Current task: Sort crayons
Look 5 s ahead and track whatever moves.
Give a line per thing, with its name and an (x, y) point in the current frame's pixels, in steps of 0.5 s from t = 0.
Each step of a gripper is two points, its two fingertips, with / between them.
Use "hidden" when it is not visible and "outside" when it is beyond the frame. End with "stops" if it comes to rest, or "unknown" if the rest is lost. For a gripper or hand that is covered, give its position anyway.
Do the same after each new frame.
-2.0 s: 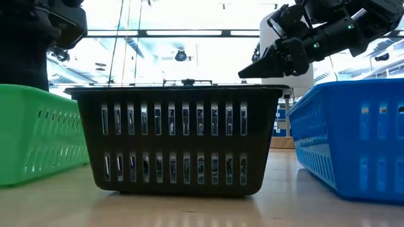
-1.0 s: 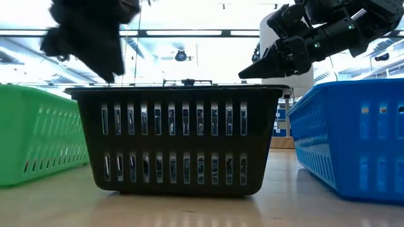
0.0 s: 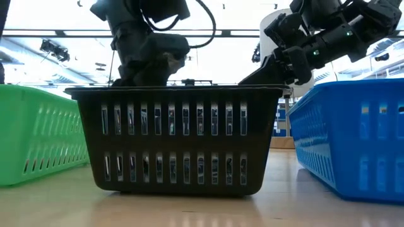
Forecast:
gray crayon: hidden hidden hidden hidden hidden (199, 84) hidden hidden hidden (186, 69) (194, 44)
robot's left gripper: (156, 125)/(163, 122) (143, 142)/(150, 140) (143, 151)/(150, 152) (137, 158)/(139, 158) (144, 138)/(145, 139) (189, 91)/(189, 91) (192, 106)/(192, 107) (173, 102)/(173, 102) (163, 99)/(163, 99) (182, 77)/(181, 77) (193, 50)/(192, 50)
robot's right gripper: (239, 86)/(238, 86) (238, 84)/(237, 84) (238, 84)/(237, 83) (238, 83)/(237, 83) (238, 84)/(237, 84) (278, 118)/(277, 118) (314, 140)/(317, 143) (301, 139)/(308, 142) (287, 135)/(297, 139) (215, 65)/(220, 69) (200, 41)/(206, 46)

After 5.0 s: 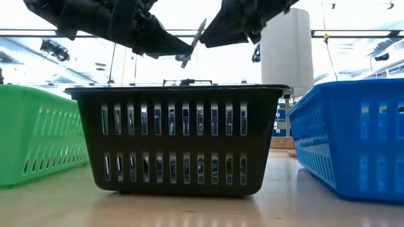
gray crayon: (194, 44) (194, 40) (195, 36) (196, 34) (205, 39) (250, 38) (328, 65) hidden (371, 178) stops
robot's left gripper: (193, 50)/(192, 50) (194, 46)/(194, 46) (195, 42)/(195, 42) (196, 40)/(196, 39) (190, 60)/(189, 58) (184, 73)/(181, 71) (184, 73)/(181, 71) (179, 72)/(174, 72) (148, 64)/(139, 68) (133, 74)/(123, 77) (124, 63)/(116, 63)
robot's right gripper: (200, 41)/(206, 46) (198, 39)/(203, 43) (189, 22)/(194, 27) (192, 28)/(193, 29) (199, 33)/(200, 35) (238, 33)/(239, 38) (329, 59)/(332, 65) (365, 102)/(372, 111) (304, 84)/(311, 94) (278, 89)/(282, 96) (290, 107)/(296, 111)

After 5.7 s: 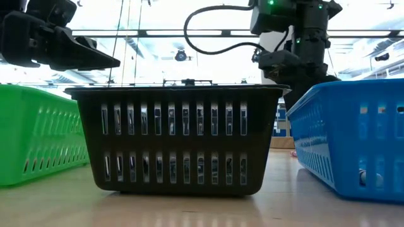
pink crayon: (305, 156) (305, 156) hidden (297, 155) (293, 152) hidden hidden hidden (308, 26) (321, 15) (327, 16)
robot's right gripper: (292, 121)/(304, 123) (290, 136)/(305, 138) (293, 162)/(307, 160) (289, 159)/(294, 158) (283, 156)/(284, 156) (272, 139)/(273, 140) (262, 86)/(263, 87) (271, 50)/(272, 52) (288, 30)/(289, 33) (297, 22)/(298, 25) (308, 20)/(310, 23)

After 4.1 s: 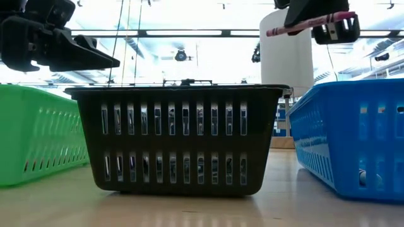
pink crayon: (311, 23) (322, 15) (328, 16) (294, 31) (336, 57) hidden hidden hidden hidden hidden hidden
robot's left gripper: (119, 62)/(112, 63) (120, 61)/(112, 61) (121, 55)/(114, 55) (121, 53)/(114, 53) (121, 54)/(114, 54) (121, 56)/(114, 56) (120, 56)/(114, 56) (120, 56)/(114, 56) (120, 56)/(114, 56) (120, 56)/(114, 56) (120, 59)/(113, 59)
robot's right gripper: (289, 29)/(290, 31) (299, 20)/(300, 23) (301, 24)/(303, 28) (247, 24)/(249, 28) (311, 63)/(312, 65) (363, 82)/(365, 83) (398, 105)/(399, 105) (401, 123)/outside (329, 90)/(336, 92) (267, 112)/(271, 114) (247, 127)/(247, 126)

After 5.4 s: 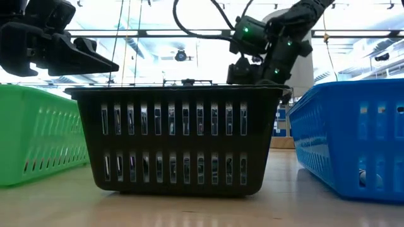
dark striped crayon: hidden hidden hidden (267, 150) (268, 136) (227, 81) (211, 69) hidden hidden hidden hidden
robot's left gripper: (118, 67)/(111, 68) (119, 67)/(112, 68) (119, 67)/(112, 68) (119, 67)/(112, 68) (119, 67)/(112, 68) (120, 61)/(113, 60) (121, 54)/(115, 52) (121, 53)/(115, 51) (121, 53)/(115, 51) (121, 55)/(115, 53) (121, 58)/(114, 56)
robot's right gripper: (243, 136)/(241, 136) (247, 146)/(245, 146) (255, 154)/(253, 153) (267, 158)/(266, 158) (266, 139)/(265, 140) (228, 75)/(228, 77) (207, 74)/(206, 77) (192, 118)/(192, 119) (195, 105)/(195, 112) (220, 120)/(224, 121) (238, 141)/(243, 140)

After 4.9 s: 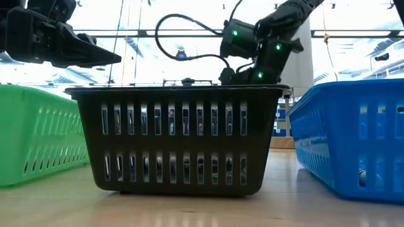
dark crayon with gray wrapper: hidden hidden hidden (282, 151) (292, 152) (293, 152) (282, 147) hidden (214, 87) (199, 87) hidden
robot's right gripper: (237, 138)/(241, 137) (243, 149)/(247, 147) (247, 147)/(251, 145) (277, 135)/(271, 134) (297, 150)/(289, 148) (298, 157)/(294, 157) (281, 151)/(280, 151) (246, 121)/(245, 121) (222, 97)/(221, 97) (200, 73)/(199, 75) (193, 113)/(192, 114)

